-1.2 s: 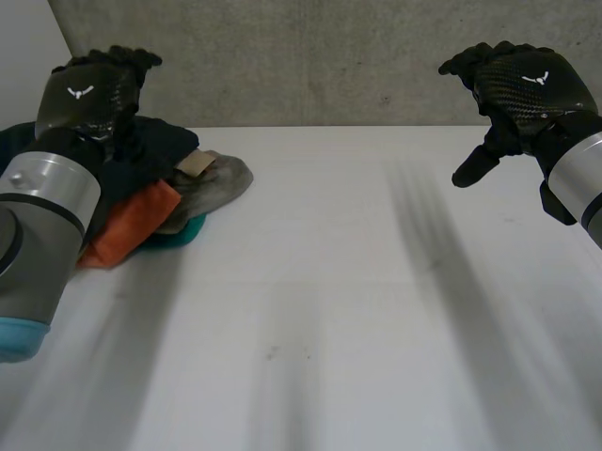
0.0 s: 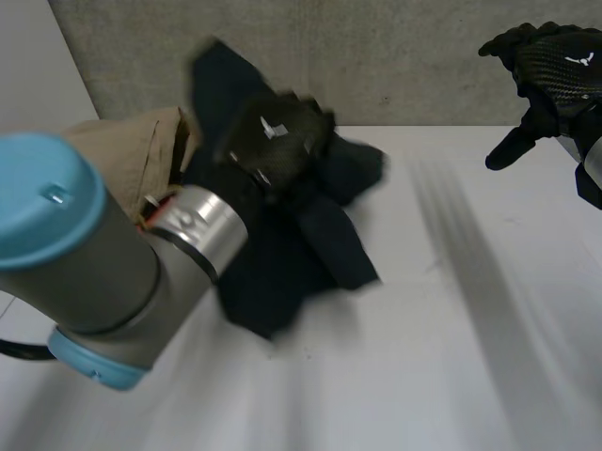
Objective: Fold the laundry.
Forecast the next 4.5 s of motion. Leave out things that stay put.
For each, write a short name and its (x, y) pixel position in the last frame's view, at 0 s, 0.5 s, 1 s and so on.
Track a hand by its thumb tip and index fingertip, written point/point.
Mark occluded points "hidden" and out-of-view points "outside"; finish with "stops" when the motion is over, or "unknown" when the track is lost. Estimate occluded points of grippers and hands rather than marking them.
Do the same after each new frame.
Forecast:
dark navy shorts: (280, 202) (330, 285) (330, 283) (327, 279) (322, 271) (317, 269) (338, 268) (347, 144) (349, 136) (358, 260)
left robot hand: (325, 179)/(331, 122) (268, 277)/(297, 204) (271, 349)/(294, 277) (310, 329)/(323, 281) (281, 282)/(290, 243) (254, 289)/(270, 251) (251, 246)/(266, 211) (228, 101)/(235, 73) (217, 131)/(226, 106) (231, 311)/(247, 282)
right robot hand: (490, 164)/(481, 53) (483, 238)/(453, 150) (453, 295)/(418, 241) (432, 275)/(413, 249) (453, 264)/(436, 239) (463, 255)/(448, 229) (466, 236)/(452, 209) (481, 107)/(470, 79) (488, 131)/(476, 103) (482, 301)/(467, 275)

